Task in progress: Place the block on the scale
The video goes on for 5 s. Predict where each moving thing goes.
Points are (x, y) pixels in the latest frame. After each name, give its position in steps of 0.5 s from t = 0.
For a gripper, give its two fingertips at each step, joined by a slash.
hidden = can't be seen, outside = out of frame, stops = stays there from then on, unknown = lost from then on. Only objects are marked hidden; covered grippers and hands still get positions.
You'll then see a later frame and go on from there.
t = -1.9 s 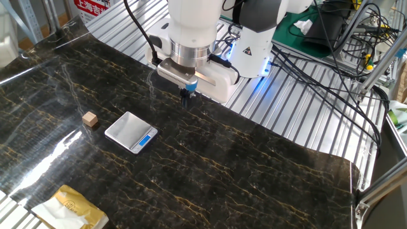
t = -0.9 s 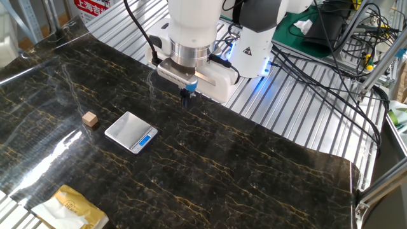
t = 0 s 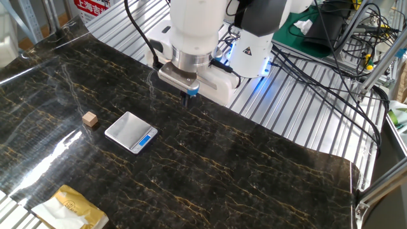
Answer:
gripper: (185, 104)/(185, 104) (182, 106)/(182, 106) (172, 110)/(172, 110) (162, 113)/(162, 113) (157, 115)/(157, 115) (150, 112)/(150, 112) (139, 108)/(139, 108) (128, 104)/(128, 104) (128, 109)/(128, 109) (130, 112)/(130, 112) (132, 114)/(132, 114)

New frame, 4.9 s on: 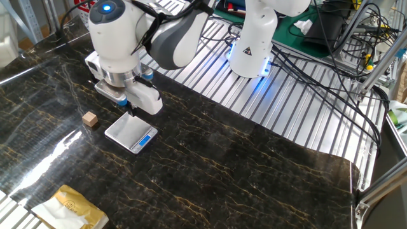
gripper: (132, 114)/(132, 114) (131, 114)/(131, 114) (131, 114)/(131, 114) (129, 114)/(129, 114) (119, 114)/(119, 114) (101, 107)/(101, 107) (98, 109)/(98, 109) (99, 110)/(99, 110) (98, 112)/(98, 112) (91, 116)/(91, 116) (86, 115)/(86, 115)

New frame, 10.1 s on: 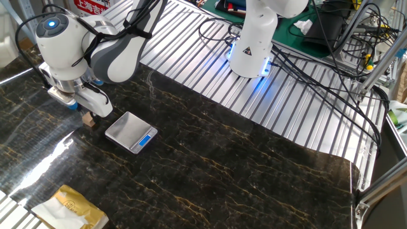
gripper: (88, 116)/(88, 116) (88, 116)/(88, 116) (78, 111)/(99, 123) (79, 112)/(99, 124) stops

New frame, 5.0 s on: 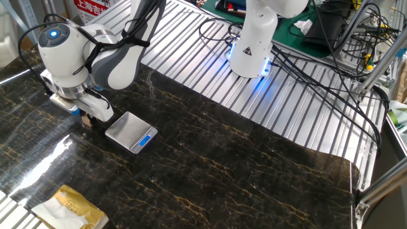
small wooden block: (88, 119) (88, 119) (89, 118) (92, 117) (105, 118) (114, 119) (117, 120) (120, 122) (122, 123) (124, 126) (127, 128)
gripper: (79, 114)/(100, 126) (79, 114)/(100, 126) (87, 117)/(93, 120) (89, 117)/(96, 120) (101, 115)/(108, 119) (110, 117)/(117, 121) (114, 120)/(121, 124) (116, 121)/(123, 125) (119, 122)/(125, 126) (120, 125)/(127, 129) (123, 126)/(130, 130)

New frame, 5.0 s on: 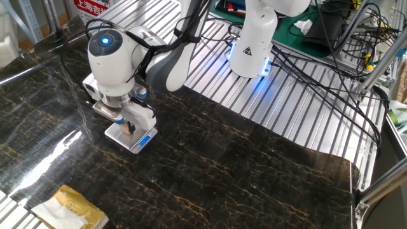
gripper: (123, 126)/(130, 130) (124, 127)/(131, 130) (124, 128)/(131, 131) (125, 128)/(132, 131) (125, 127)/(132, 131) (125, 128)/(132, 131) (125, 128)/(132, 132) (125, 128)/(132, 132) (125, 128)/(132, 132) (125, 128)/(132, 132) (118, 123)/(139, 136)

